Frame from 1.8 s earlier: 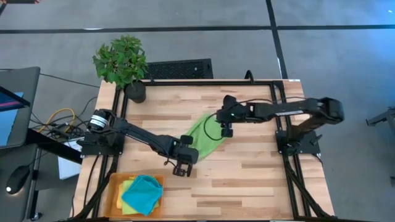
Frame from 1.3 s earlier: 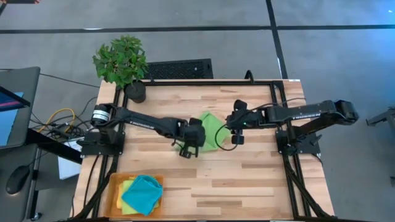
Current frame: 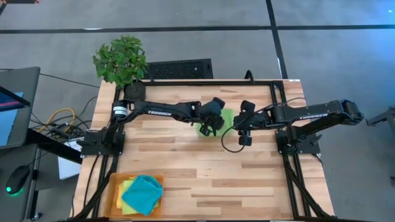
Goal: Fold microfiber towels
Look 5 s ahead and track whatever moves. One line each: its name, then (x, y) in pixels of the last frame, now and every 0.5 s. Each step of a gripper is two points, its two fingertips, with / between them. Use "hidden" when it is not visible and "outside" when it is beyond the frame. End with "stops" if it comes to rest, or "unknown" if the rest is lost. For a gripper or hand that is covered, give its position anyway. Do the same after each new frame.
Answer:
green microfiber towel: (215, 123) (216, 120) (218, 118) (218, 117) (218, 116) (219, 115) (220, 114) stops
robot's left gripper: (221, 118)/(221, 118) (222, 113)/(222, 113) (222, 106)/(222, 106) (222, 106)/(222, 106) (225, 99)/(224, 103) (210, 118)/(210, 122) (205, 119)/(205, 123) (210, 108)/(210, 112) (207, 102)/(207, 106) (202, 102)/(202, 106) (209, 119)/(208, 123)
robot's right gripper: (233, 128)/(234, 121) (233, 127)/(234, 119) (233, 127)/(234, 119) (233, 127)/(234, 120) (233, 127)/(234, 119) (237, 117)/(239, 109) (239, 112)/(241, 105) stops

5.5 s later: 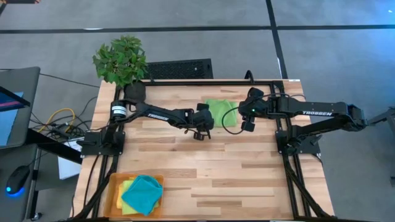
green microfiber towel: (221, 113) (221, 113) (221, 113) (220, 112) (218, 112) (203, 120) (181, 134) (166, 152) (158, 173) (154, 194) (151, 194)
teal microfiber towel: (143, 194) (143, 194) (143, 194) (143, 194) (143, 194) (143, 194) (143, 194) (143, 194) (143, 195) (144, 201) (144, 202)
robot's left gripper: (210, 119)/(209, 123) (208, 119)/(208, 123) (209, 120)/(208, 124) (208, 119)/(208, 123) (206, 121)/(206, 121) (194, 130)/(194, 130) (171, 143)/(171, 143) (156, 161)/(156, 161) (147, 183)/(147, 183) (138, 209)/(138, 209) (132, 205)/(132, 205)
robot's right gripper: (240, 113)/(242, 105) (240, 113)/(241, 105) (240, 113)/(242, 105) (240, 113)/(242, 105) (240, 113)/(242, 105) (239, 113)/(241, 106) (228, 126)/(229, 119) (217, 140)/(216, 132) (216, 148)/(215, 139) stops

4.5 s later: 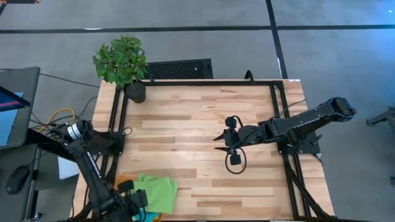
green microfiber towel: (154, 194) (151, 194) (146, 199) (143, 202) (142, 203) (141, 203) (141, 203) (142, 199) (142, 193) (141, 190) (141, 190)
teal microfiber towel: (144, 201) (144, 202) (145, 203) (146, 204) (146, 204) (146, 204) (146, 204) (146, 199) (145, 192) (145, 189) (145, 189)
robot's left gripper: (138, 209)/(138, 209) (132, 205)/(132, 205) (127, 215)/(127, 215) (128, 210)/(129, 212) (120, 218)/outside (144, 198)/(146, 205) (152, 188)/(153, 196) (153, 184)/(154, 191) (148, 171)/(150, 177) (148, 171)/(150, 178) (150, 149)/(151, 150)
robot's right gripper: (215, 148)/(214, 140) (215, 148)/(214, 139) (214, 144)/(213, 136) (214, 144)/(213, 136) (214, 144)/(213, 136) (214, 144)/(214, 136) (214, 145)/(214, 136) (215, 145)/(214, 136) (215, 145)/(214, 136) (215, 146)/(214, 138) (227, 137)/(227, 134)

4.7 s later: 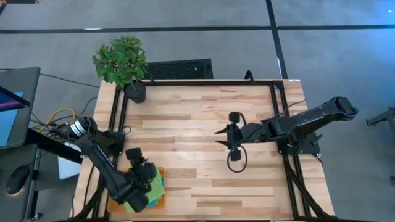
robot's left gripper: (147, 160)/(149, 166) (149, 143)/(149, 143) (148, 142)/(148, 142) (143, 138)/(143, 138) (145, 143)/(145, 143) (148, 144)/(148, 144) stops
robot's right gripper: (216, 142)/(215, 133) (236, 132)/(236, 132) (244, 132)/(244, 131) (249, 135)/(249, 134) (249, 138)/(249, 138) (249, 143)/(249, 143) (247, 140)/(247, 138) stops

